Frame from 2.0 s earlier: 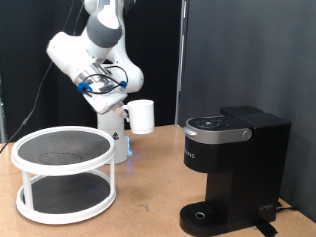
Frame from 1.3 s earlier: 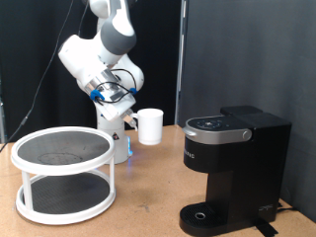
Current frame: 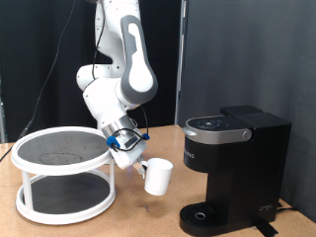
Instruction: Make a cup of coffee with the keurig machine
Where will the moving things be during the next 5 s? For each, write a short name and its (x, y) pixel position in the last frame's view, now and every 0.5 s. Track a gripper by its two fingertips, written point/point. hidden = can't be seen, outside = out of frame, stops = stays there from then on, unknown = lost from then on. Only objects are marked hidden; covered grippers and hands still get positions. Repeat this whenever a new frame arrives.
white mug: (157, 176) (169, 182) (182, 182) (192, 183) (194, 189) (196, 199) (197, 205) stops
gripper: (144, 171)/(144, 171) (155, 176)/(155, 176) (171, 177)/(171, 177) (179, 177)/(179, 177) (180, 183)/(180, 183) (182, 188)/(182, 188) (183, 187)/(180, 193) (176, 179)/(175, 189) (162, 164)/(162, 174) (163, 153)/(167, 162) (168, 130)/(172, 139)

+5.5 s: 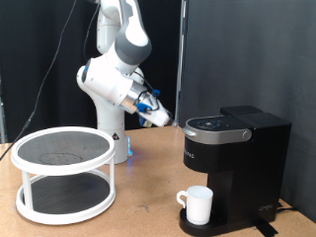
gripper: (172, 118)/(176, 125) (180, 92)/(186, 95) (183, 70)/(189, 74) (190, 63)/(197, 62) (196, 66)/(209, 61) (196, 70)/(212, 64) (203, 65)/(223, 63) (207, 72)/(228, 73) (205, 79)/(227, 81) (208, 89)/(213, 90) (207, 101)/(207, 101)

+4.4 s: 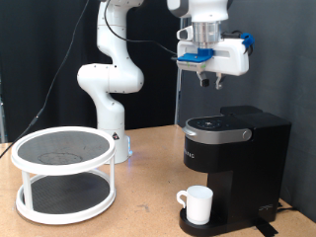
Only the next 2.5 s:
gripper: (207, 86)/(216, 88) (207, 98)/(207, 98) (204, 109)/(204, 109) (204, 119)/(204, 119) (204, 122)/(204, 122) (209, 120)/(209, 120)

